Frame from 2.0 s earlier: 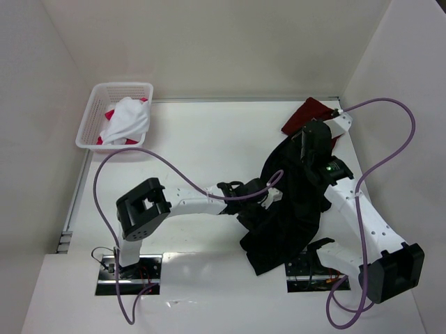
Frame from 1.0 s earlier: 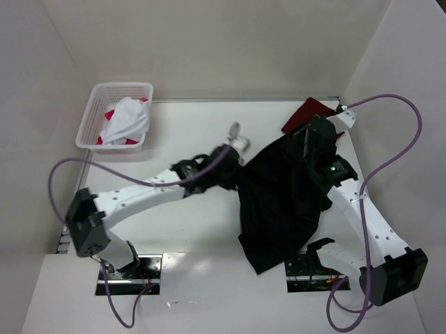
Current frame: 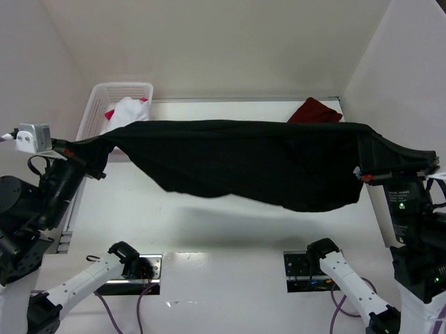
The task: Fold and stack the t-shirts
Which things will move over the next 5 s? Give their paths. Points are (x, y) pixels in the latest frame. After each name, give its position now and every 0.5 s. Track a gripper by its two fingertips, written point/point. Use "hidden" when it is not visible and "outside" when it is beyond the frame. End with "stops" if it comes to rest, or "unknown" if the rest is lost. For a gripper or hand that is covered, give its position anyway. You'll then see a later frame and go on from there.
black t-shirt: (254, 159) (234, 215) (237, 195) (235, 188) (235, 186) stops
robot's left gripper: (113, 131)/(113, 131) (176, 149)/(176, 149) (178, 148)/(178, 148) (170, 138)/(173, 137) (163, 137)/(180, 132) (168, 134)/(185, 129) (169, 134)/(186, 129) (169, 134)/(187, 130) stops
robot's right gripper: (358, 121)/(358, 121) (281, 154)/(281, 154) (280, 155)/(280, 155) (284, 138)/(292, 147) (275, 133)/(287, 144) (266, 150)/(278, 159) (265, 160)/(277, 168) (268, 165)/(273, 168) (270, 162)/(270, 163) (265, 152)/(274, 157) (270, 161)/(279, 167)

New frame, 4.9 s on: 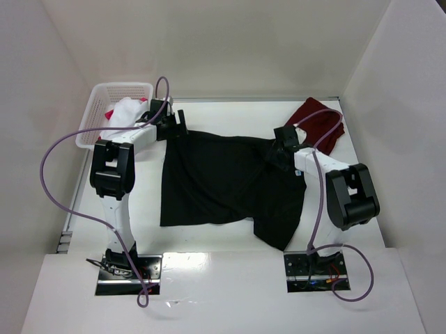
black t-shirt: (236, 183) (236, 183) (236, 183) (236, 183) (236, 183) (236, 183) (236, 183) (236, 182) (227, 162) (226, 155) (213, 181)
robot's left gripper: (170, 137)/(188, 133) (171, 137)/(188, 133) (171, 137)/(188, 133) (171, 137)/(188, 133) (167, 139)/(185, 134) (160, 141)/(175, 134) (165, 138)/(177, 132) (172, 135)/(172, 135) (165, 107)/(165, 107) (141, 116)/(141, 116) (81, 155)/(81, 155)
robot's right gripper: (268, 160)/(278, 165) (268, 166)/(277, 172) (269, 166)/(276, 171) (272, 163)/(276, 166) (274, 157)/(274, 157) (274, 151)/(274, 151) (275, 147)/(275, 147) (276, 143)/(276, 143) (285, 112)/(285, 112) (322, 100)/(322, 100) (373, 128)/(373, 128)

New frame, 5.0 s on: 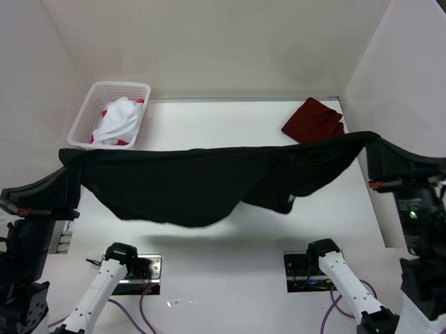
black t-shirt: (213, 178) (221, 205) (227, 223) (229, 213) (233, 195) (231, 176) (231, 173) (232, 179) (232, 182) stops
robot's left gripper: (81, 155)/(81, 155) (133, 140)/(133, 140) (159, 158)/(159, 158) (171, 146)/(171, 146) (175, 133)/(175, 133) (164, 126)/(164, 126) (166, 130)/(166, 130) (162, 146)/(162, 146) (160, 153)/(160, 153) (154, 156)/(164, 151) (155, 140)/(170, 133)
robot's right gripper: (368, 127)/(368, 127) (323, 122)/(323, 122) (294, 155)/(294, 155) (289, 144)/(289, 144) (284, 122)/(284, 122) (274, 101)/(274, 101) (276, 118)/(276, 118) (284, 137)/(284, 137) (287, 156)/(287, 156) (282, 164)/(293, 176) (278, 138)/(292, 152)

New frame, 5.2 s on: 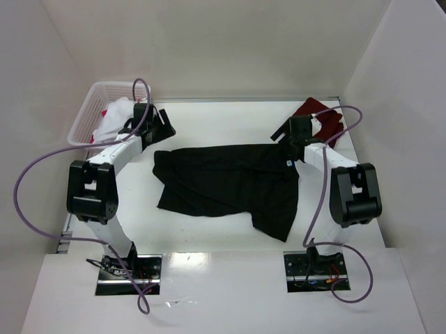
black t-shirt: (232, 184) (232, 184) (232, 184) (232, 184) (232, 184) (232, 181) (231, 174) (229, 161) stops
robot's left gripper: (160, 137)/(174, 131) (165, 150)/(172, 147) (164, 150)/(171, 147) (158, 144)/(171, 139) (163, 157)/(174, 154) (171, 153)/(171, 153) (171, 141)/(171, 141) (162, 122)/(162, 122) (163, 127)/(165, 126) (156, 140)/(170, 136) (154, 143)/(169, 138)
robot's right gripper: (274, 138)/(288, 152) (273, 141)/(286, 152) (277, 143)/(283, 148) (276, 137)/(287, 145) (277, 138)/(288, 148) (281, 148)/(284, 150) (278, 134)/(279, 134) (273, 115)/(274, 116) (267, 116)/(276, 123) (264, 133)/(276, 141) (258, 137)/(267, 143)

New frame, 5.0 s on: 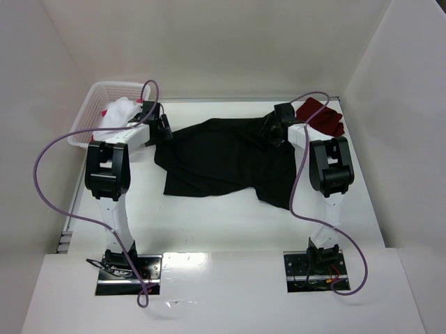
black t-shirt: (228, 158) (228, 158) (228, 158) (228, 158) (228, 155) (223, 137) (220, 170) (220, 218) (220, 203) (219, 192) (219, 185)
robot's left gripper: (154, 143)/(169, 138) (152, 142)/(169, 137) (153, 143)/(169, 138) (161, 145)/(165, 143) (163, 123)/(163, 123) (144, 97)/(144, 97) (80, 145)/(80, 145) (133, 133)/(133, 133) (158, 146)/(158, 146) (168, 130)/(168, 130) (163, 122)/(163, 122)
robot's right gripper: (258, 138)/(267, 143) (259, 142)/(268, 147) (264, 146)/(264, 146) (267, 139)/(267, 139) (279, 115)/(279, 115) (303, 87)/(303, 87) (366, 122)/(366, 122) (321, 123)/(321, 123) (292, 142)/(292, 142) (282, 123)/(282, 123) (281, 112)/(281, 112)

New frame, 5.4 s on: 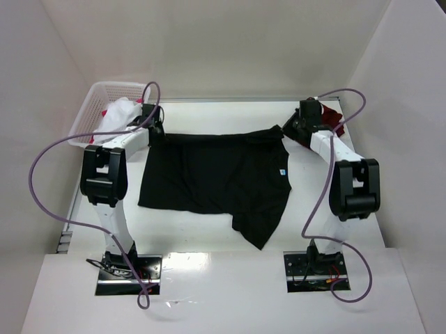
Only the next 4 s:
robot's left gripper: (160, 143)/(160, 143) (157, 155)/(157, 155) (158, 158)/(158, 158) (154, 160)/(159, 158) (140, 150)/(160, 141) (139, 187)/(157, 173) (135, 202)/(149, 185) (137, 213)/(147, 198) (144, 206)/(144, 206)
robot's right gripper: (282, 130)/(282, 130) (283, 152)/(283, 152) (283, 162)/(283, 162) (278, 164)/(287, 172) (271, 161)/(287, 174) (262, 185)/(280, 198) (262, 191)/(280, 204) (260, 193)/(278, 206) (247, 209)/(268, 219)

